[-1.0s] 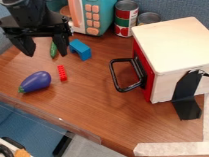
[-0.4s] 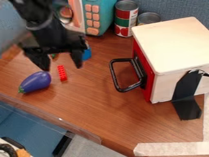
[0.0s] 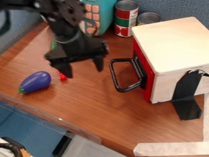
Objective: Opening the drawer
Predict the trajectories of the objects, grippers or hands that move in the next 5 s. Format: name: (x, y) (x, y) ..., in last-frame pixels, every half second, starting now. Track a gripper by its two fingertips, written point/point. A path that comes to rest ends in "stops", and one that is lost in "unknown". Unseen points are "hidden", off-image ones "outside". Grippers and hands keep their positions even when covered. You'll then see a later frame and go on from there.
wooden drawer with red front and black handle: (164, 67) (164, 67) (164, 67) (164, 67) (164, 67) (160, 68) (155, 69) (142, 71) (134, 73) (128, 74) (124, 75)
black robot gripper: (70, 78)/(100, 71) (87, 79)/(115, 71) (101, 81)/(126, 72) (106, 84)/(131, 75) (105, 87)/(129, 79) (102, 88)/(118, 83) (100, 89)/(108, 88) (87, 90)/(94, 89) (79, 91)/(86, 91) (73, 91)/(80, 91) (65, 90)/(79, 90)

